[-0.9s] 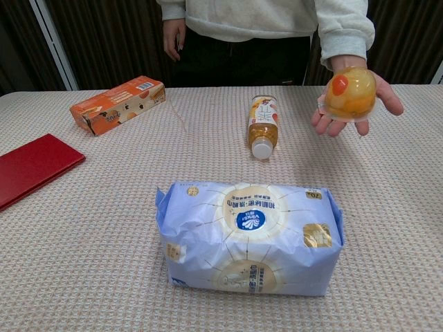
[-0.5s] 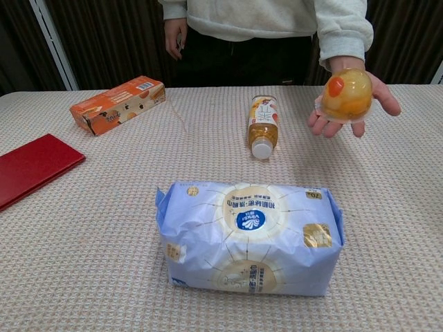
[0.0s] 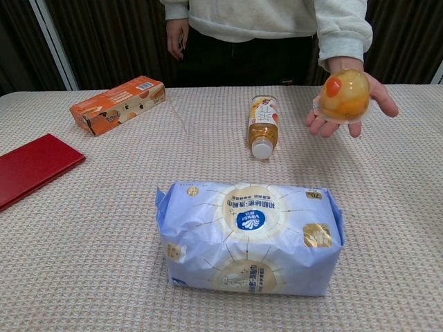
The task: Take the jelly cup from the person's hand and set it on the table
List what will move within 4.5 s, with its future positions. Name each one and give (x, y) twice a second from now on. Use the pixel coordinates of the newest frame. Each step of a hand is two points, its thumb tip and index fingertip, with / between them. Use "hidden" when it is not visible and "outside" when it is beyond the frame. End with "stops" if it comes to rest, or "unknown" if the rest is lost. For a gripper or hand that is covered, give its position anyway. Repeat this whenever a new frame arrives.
orange fruit jelly cup: (343, 98) (344, 99) (341, 100) (338, 102) (337, 102) (375, 92) (414, 132) (429, 190) (415, 201) (413, 203)
grey and black five-fingered robot hand: outside (415, 115)/(378, 59) (358, 100)/(333, 57) (340, 110)/(323, 77) (337, 110)/(321, 80) (378, 100)/(353, 67) (419, 141)/(398, 106) (442, 199)/(418, 165) (442, 190)/(425, 154) outside
human hand on the right: (395, 114)/(355, 136) (396, 118)/(355, 138) (393, 121)/(351, 140) (390, 124)/(346, 142) (380, 128)/(335, 147) (379, 128)/(333, 148) stops

